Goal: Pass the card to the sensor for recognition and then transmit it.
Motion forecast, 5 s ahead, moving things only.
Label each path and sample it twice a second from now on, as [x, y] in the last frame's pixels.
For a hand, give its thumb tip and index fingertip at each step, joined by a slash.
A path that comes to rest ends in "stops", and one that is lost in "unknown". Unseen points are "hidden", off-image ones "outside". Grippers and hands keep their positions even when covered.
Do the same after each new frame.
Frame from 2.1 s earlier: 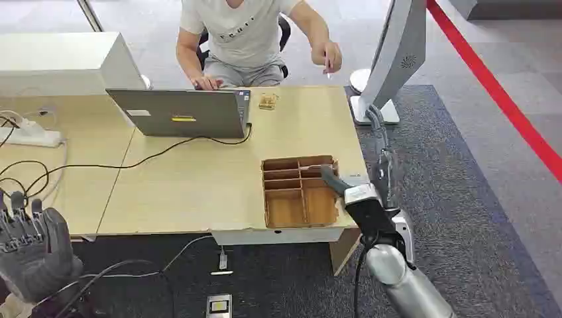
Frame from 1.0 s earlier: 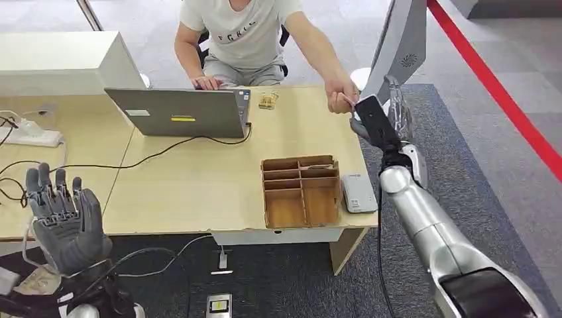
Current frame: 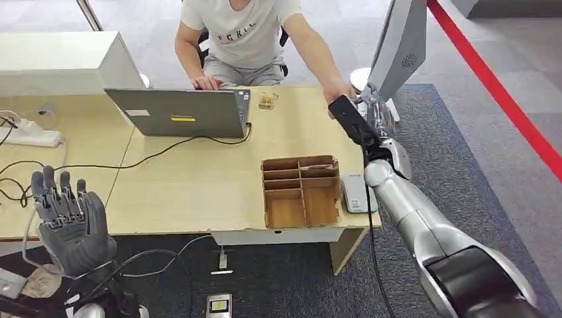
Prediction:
white ID card: [357, 102] [366, 103] [375, 104] [383, 116] [381, 165] [363, 186] [355, 207] [362, 223] [371, 201] [378, 195] [374, 196]
left robot hand: [91, 195]/[82, 182] [91, 200]/[79, 187] [91, 204]/[77, 192] [85, 211]/[68, 198] [52, 217]/[30, 204] [2, 199]/[0, 191] [0, 199]/[0, 190] [0, 193]/[0, 184] [0, 191]/[0, 182] stops
right robot hand: [356, 105]/[359, 98] [366, 106]/[370, 99] [376, 108]/[380, 100] [384, 121]/[387, 112] [382, 171]/[376, 161] [364, 190]/[358, 182] [355, 211]/[350, 203] [360, 227]/[356, 219] [371, 205]/[369, 196] [378, 199]/[374, 190] [374, 200]/[371, 191]
human hand on the right: [346, 98]/[355, 99] [329, 99]/[337, 103] [311, 100]/[318, 106] [298, 100]/[303, 109] stops

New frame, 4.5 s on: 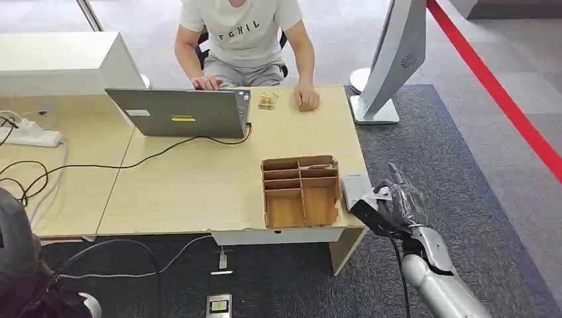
white ID card: [378, 195] [374, 196] [371, 196] [367, 191] [365, 164] [363, 137] [357, 114] [340, 108] [331, 107] [316, 95] [293, 87]
left robot hand: [2, 191]/[0, 182] [4, 190]/[0, 179] [6, 188]/[0, 177] [8, 186]/[0, 173] [15, 183]/[0, 165] [21, 179]/[0, 156] [27, 175]/[1, 146] [29, 166]/[4, 127] [41, 164]/[15, 122] [50, 165]/[25, 125] [51, 170]/[25, 130]
right robot hand: [378, 199]/[374, 190] [374, 200]/[371, 191] [371, 201]/[368, 192] [368, 196]/[366, 188] [365, 168]/[363, 159] [362, 141]/[360, 131] [356, 117]/[354, 107] [339, 112]/[336, 104] [334, 116]/[333, 103] [335, 124]/[345, 85] [346, 131]/[361, 83]
human hand on the right: [297, 100]/[302, 109] [296, 100]/[302, 109] [296, 101]/[302, 110] [298, 100]/[303, 109] [307, 94]/[309, 103] [316, 89]/[314, 97] [324, 87]/[322, 92] [331, 98]/[338, 93] [329, 101]/[338, 96] [314, 89]/[323, 90] [296, 81]/[299, 88]

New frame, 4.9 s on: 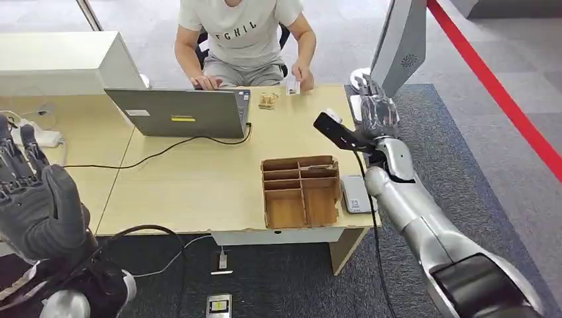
white ID card: [292, 85] [294, 92] [296, 98] stops
left robot hand: [53, 168]/[27, 127] [45, 177]/[15, 141] [38, 186]/[2, 154] [29, 187]/[0, 162] [19, 185]/[0, 170] [18, 180]/[0, 165] [19, 182]/[0, 164] [20, 184]/[0, 164] [25, 183]/[0, 160] [28, 180]/[0, 148] [29, 179]/[0, 147]
right robot hand: [342, 126]/[357, 79] [365, 150]/[378, 100] [388, 175]/[400, 121] [362, 184]/[368, 132] [323, 190]/[321, 141] [313, 185]/[314, 137] [306, 185]/[306, 147] [306, 179]/[305, 170] [306, 179]/[306, 171] [305, 184]/[308, 156] [307, 180]/[309, 141]
human hand on the right: [297, 79]/[299, 86] [294, 91]/[299, 98] [290, 103]/[298, 109] stops

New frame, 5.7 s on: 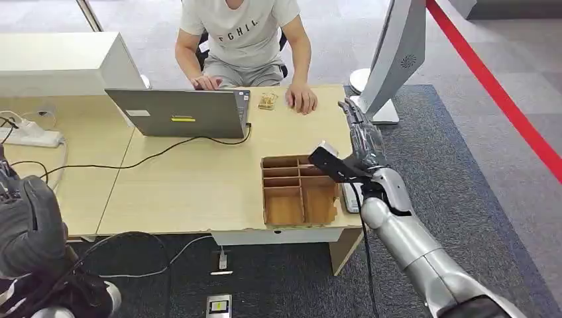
left robot hand: [32, 178]/[0, 147] [31, 179]/[0, 148] [28, 179]/[0, 149] [25, 177]/[0, 154] [24, 178]/[0, 157] [24, 179]/[0, 159] [24, 180]/[0, 161] [25, 180]/[0, 163] [25, 180]/[0, 160] stops
right robot hand: [326, 152]/[339, 104] [330, 162]/[342, 119] [336, 163]/[348, 123] [330, 170]/[340, 131] [315, 176]/[322, 134] [314, 177]/[322, 137] [315, 177]/[326, 140] [317, 176]/[330, 142] [322, 170]/[336, 138] stops

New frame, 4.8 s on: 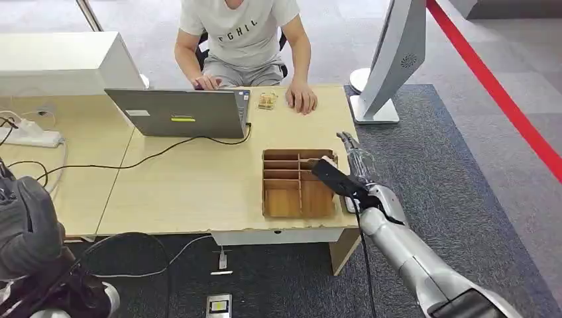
right robot hand: [323, 168]/[337, 134] [322, 170]/[332, 139] [320, 172]/[327, 143] [317, 174]/[325, 141] [312, 173]/[319, 141] [306, 170]/[306, 157] [308, 170]/[311, 157] [310, 171]/[313, 144] [307, 178]/[324, 135] [309, 173]/[329, 131] [311, 161]/[331, 117]

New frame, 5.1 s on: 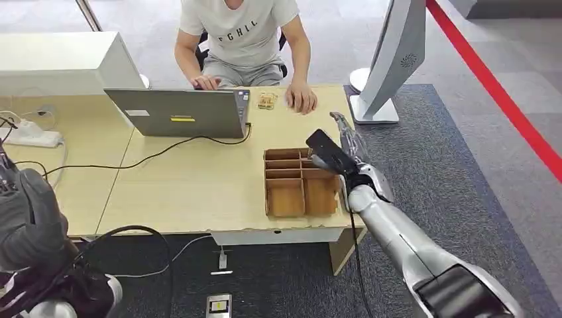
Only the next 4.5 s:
brown patterned card: [321, 151] [321, 151] [321, 153] [322, 154] [323, 128] [323, 103] [324, 77] [317, 82] stops
left robot hand: [28, 172]/[0, 145] [37, 172]/[5, 138] [38, 173]/[7, 138] [42, 175]/[8, 141] [39, 174]/[6, 139] [36, 172]/[5, 137] [32, 171]/[4, 135] [33, 165]/[5, 127] [37, 163]/[8, 126] [41, 163]/[12, 126]
right robot hand: [312, 158]/[331, 114] [313, 156]/[321, 128] [318, 156]/[321, 145] [319, 156]/[321, 148] [320, 130]/[321, 119] [321, 104]/[321, 91] [321, 77]/[321, 63] [318, 85]/[319, 74] [316, 89]/[320, 73] [316, 91]/[322, 69]
human hand on the right: [290, 105]/[298, 112] [290, 105]/[298, 112] [290, 105]/[298, 112] [290, 105]/[298, 112] [290, 105]/[298, 111] [290, 104]/[299, 111] [291, 103]/[299, 111] [288, 73]/[301, 81] [297, 69]/[308, 74] [307, 72]/[317, 73]

